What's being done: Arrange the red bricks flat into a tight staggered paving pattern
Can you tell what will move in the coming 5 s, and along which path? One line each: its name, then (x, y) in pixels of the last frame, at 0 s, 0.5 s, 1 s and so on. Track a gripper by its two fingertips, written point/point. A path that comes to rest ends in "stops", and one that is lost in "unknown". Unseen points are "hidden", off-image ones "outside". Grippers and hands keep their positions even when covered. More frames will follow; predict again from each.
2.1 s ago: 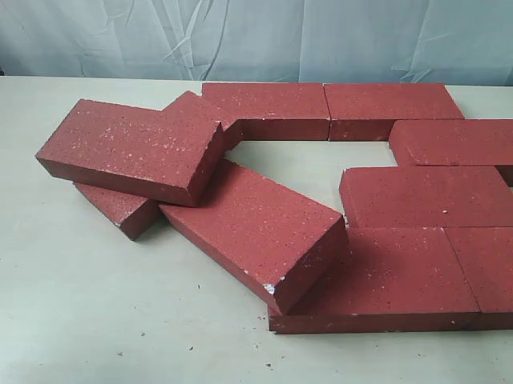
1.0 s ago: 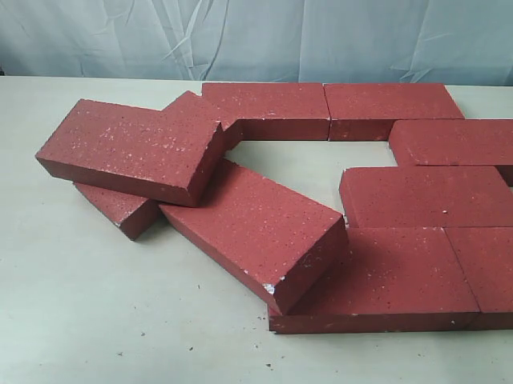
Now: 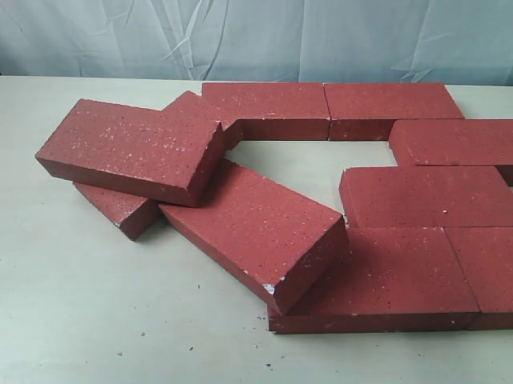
red brick with chipped corner: (255, 232) (255, 232) (255, 232) (255, 232) (254, 231) (252, 214) (247, 195) (244, 199) (251, 197) (257, 195) (261, 194)
speckled red brick: (131, 151) (131, 151) (131, 151) (131, 151) (131, 151) (122, 144) (110, 134) stops
red brick: (159, 162) (159, 162) (159, 162) (159, 162) (158, 162) (150, 156) (139, 148) stops
robot's left gripper: outside outside (46, 132)/(46, 132) (149, 237)/(150, 237) (180, 266)/(180, 267) (187, 261)/(187, 261) (195, 224)/(196, 225) (158, 171)/(158, 171) (134, 203)/(134, 203) (134, 201)/(134, 201) (133, 190)/(133, 190)
robot's right gripper: outside outside (403, 151)/(403, 151) (313, 275)/(313, 275) (325, 254)/(325, 254) (323, 221)/(323, 221) (341, 133)/(341, 133) (306, 176)/(306, 176) (258, 243)/(258, 243) (283, 203)/(283, 203) (265, 160)/(265, 160)

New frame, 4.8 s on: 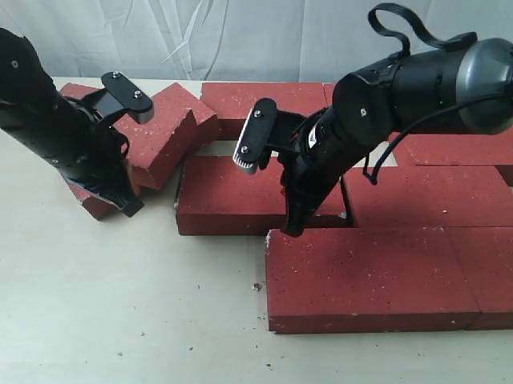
red brick: (139, 148) (139, 148) (139, 148) (139, 148) (137, 151) (133, 160) (132, 162) (132, 162) (132, 162) (127, 161) (125, 161)
robot's left gripper: (136, 196)/(136, 196) (100, 158)/(100, 158) (52, 166)/(52, 166) (54, 160)/(54, 160) (57, 156)/(57, 156) (56, 150)/(57, 150) (110, 160)/(111, 160) (105, 221)/(105, 221) (99, 214)/(99, 214) (79, 199)/(79, 199) (71, 203)/(71, 203)
robot's right gripper: (287, 194)/(287, 194) (257, 84)/(257, 84) (230, 91)/(230, 91) (221, 106)/(221, 106) (216, 115)/(216, 115) (221, 129)/(221, 129) (299, 91)/(299, 91) (307, 170)/(307, 170) (303, 192)/(303, 192) (305, 224)/(305, 224) (306, 238)/(306, 238)

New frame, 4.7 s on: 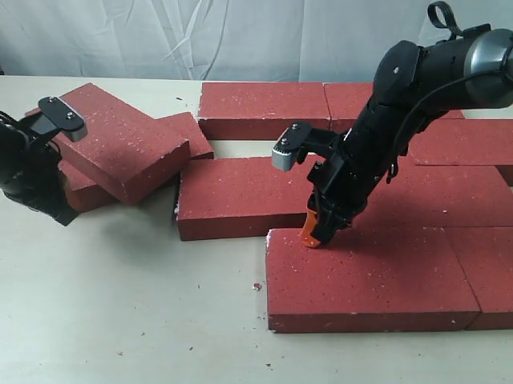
red brick with chipped corner: (261, 196) (261, 196) (261, 196) (260, 175) (260, 171) stops
speckled red brick: (108, 142) (108, 142) (108, 142) (105, 136) (104, 134) (104, 132) (103, 131) (100, 129) (97, 128) stops
red brick: (125, 161) (125, 161) (125, 161) (128, 153) (128, 152) (128, 152) (126, 151) (124, 150) stops
robot's left gripper: (77, 208)/(77, 208) (101, 214)/(101, 214) (136, 217)/(136, 217) (174, 220)/(175, 220) (180, 207)/(180, 207) (182, 186)/(182, 186) (172, 190)/(172, 190) (188, 149)/(189, 150) (182, 142)/(182, 142) (185, 134)/(185, 134) (178, 185)/(178, 186)
robot's right gripper: (305, 242)/(305, 242) (306, 233)/(306, 233) (313, 206)/(313, 206) (318, 199)/(318, 199) (340, 172)/(340, 172) (319, 188)/(319, 188) (298, 197)/(298, 197) (296, 190)/(296, 190) (296, 190)/(296, 190) (296, 190)/(296, 190) (310, 198)/(310, 198)

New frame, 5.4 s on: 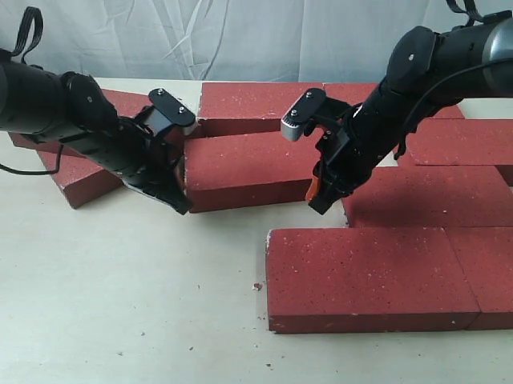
red brick with chipped corner: (261, 169) (263, 167) (262, 165) (261, 163) (262, 162) (263, 161) (261, 161) (261, 160) (262, 159) (265, 158) (269, 155)
speckled red brick: (92, 128) (92, 128) (92, 128) (92, 127) (90, 125) (88, 123) (85, 120) (85, 116) stops
robot's left gripper: (182, 193)/(183, 193) (184, 189)/(185, 189) (184, 173)/(185, 173) (184, 167)/(184, 167) (185, 173)/(186, 173) (188, 166)/(188, 166) (188, 154)/(188, 154) (191, 143)/(191, 143) (195, 132)/(195, 132) (199, 199)/(199, 199) (208, 190)/(208, 190)
robot's right gripper: (310, 201)/(310, 201) (309, 195)/(309, 195) (306, 177)/(306, 177) (318, 170)/(318, 170) (344, 134)/(344, 134) (347, 142)/(347, 142) (338, 156)/(338, 156) (338, 164)/(338, 164) (342, 145)/(342, 145) (296, 212)/(296, 212) (301, 193)/(301, 193)

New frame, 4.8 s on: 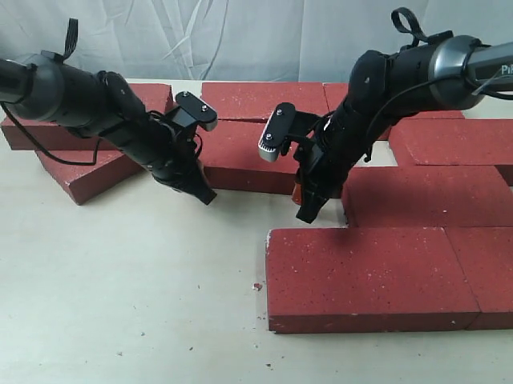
red brick with chipped corner: (269, 156) (269, 153) (268, 152) (266, 152) (266, 152) (271, 152) (277, 152) (295, 152) (315, 153) (326, 153) (334, 153)
robot's left gripper: (208, 190)/(208, 190) (209, 189)/(210, 189) (211, 185)/(211, 185) (180, 167)/(180, 167) (188, 165)/(188, 166) (201, 167)/(201, 167) (203, 164)/(204, 164) (219, 170)/(219, 171) (244, 175)/(245, 175) (258, 178)/(258, 178) (268, 178)/(268, 178)
robot's right gripper: (297, 200)/(297, 200) (302, 182)/(302, 182) (309, 182)/(309, 182) (308, 180)/(308, 180) (308, 180)/(308, 180) (309, 181)/(309, 181) (308, 165)/(308, 165) (307, 164)/(307, 164) (307, 162)/(307, 162) stops

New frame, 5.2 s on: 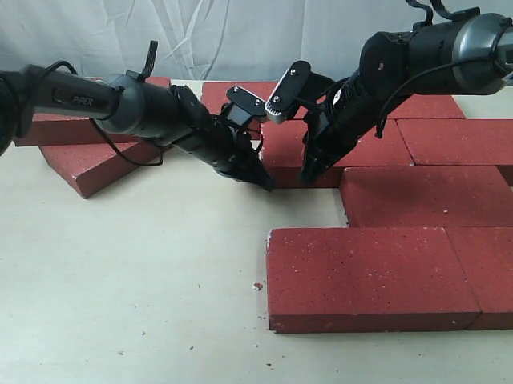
speckled red brick: (87, 111) (87, 111) (87, 110) (87, 110) (87, 112) (89, 114) (89, 114) (92, 120) (98, 128) stops
red brick: (117, 136) (116, 135) (116, 135) (116, 135) (117, 136) (118, 138) (118, 138) (120, 144) (126, 152) stops
robot's left gripper: (264, 179)/(265, 179) (228, 158)/(228, 158) (188, 65)/(189, 66) (45, 32)/(45, 32) (68, 74)/(68, 74) (65, 87)/(65, 87) (70, 38)/(70, 38) (79, 83)/(79, 83) (85, 82)/(85, 82) outside outside
robot's right gripper: (306, 159)/(306, 159) (305, 157)/(305, 157) (304, 157)/(304, 157) (302, 153)/(302, 153) (296, 148)/(296, 148) (296, 147)/(296, 147) (295, 145)/(295, 145) (293, 139)/(293, 139) stops

